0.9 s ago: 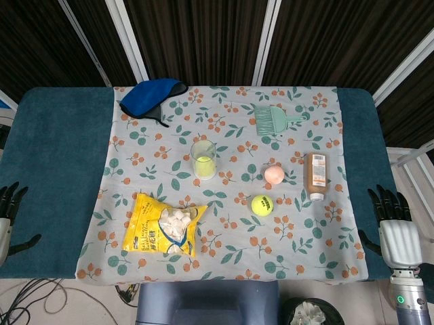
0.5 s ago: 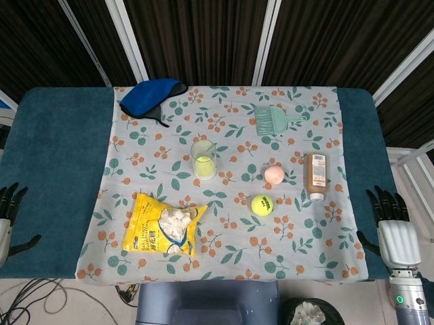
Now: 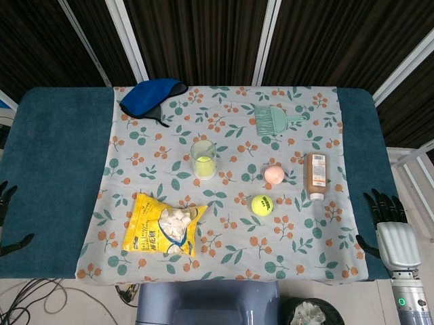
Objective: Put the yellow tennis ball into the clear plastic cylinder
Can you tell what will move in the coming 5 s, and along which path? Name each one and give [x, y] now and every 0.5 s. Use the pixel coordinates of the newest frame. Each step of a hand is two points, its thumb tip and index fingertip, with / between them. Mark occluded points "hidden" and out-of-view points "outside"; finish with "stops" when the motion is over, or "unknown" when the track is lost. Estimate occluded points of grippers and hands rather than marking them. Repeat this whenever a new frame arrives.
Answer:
yellow tennis ball: [262, 205] [262, 205] [262, 205] [261, 205] [259, 207] [261, 188] [245, 160] [210, 144] [197, 144] [204, 156] [204, 158]
left robot hand: [33, 235]/[16, 187] [35, 235]/[18, 187] [33, 234]/[17, 186] [32, 232]/[15, 184] [31, 232]/[13, 183] [31, 232]/[12, 183] [31, 232]/[13, 183] [29, 231]/[10, 183] [24, 230]/[3, 182] stops
right robot hand: [357, 236]/[364, 193] [336, 237]/[333, 193] [296, 228]/[285, 186] [272, 228]/[260, 191] [261, 222]/[253, 196] [259, 200]/[253, 177] [242, 174]/[237, 149] [207, 157]/[203, 132] [195, 158]/[190, 133] [197, 156]/[191, 121] [223, 151]/[215, 110]

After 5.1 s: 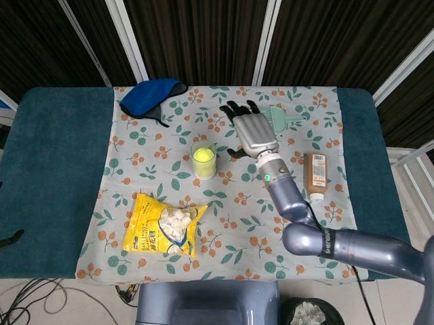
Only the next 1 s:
left robot hand: [24, 231]/[2, 183] [27, 232]/[7, 184] [32, 234]/[14, 186]
right robot hand: [228, 150]/[220, 108] [302, 185]/[294, 143] [342, 233]/[336, 192]

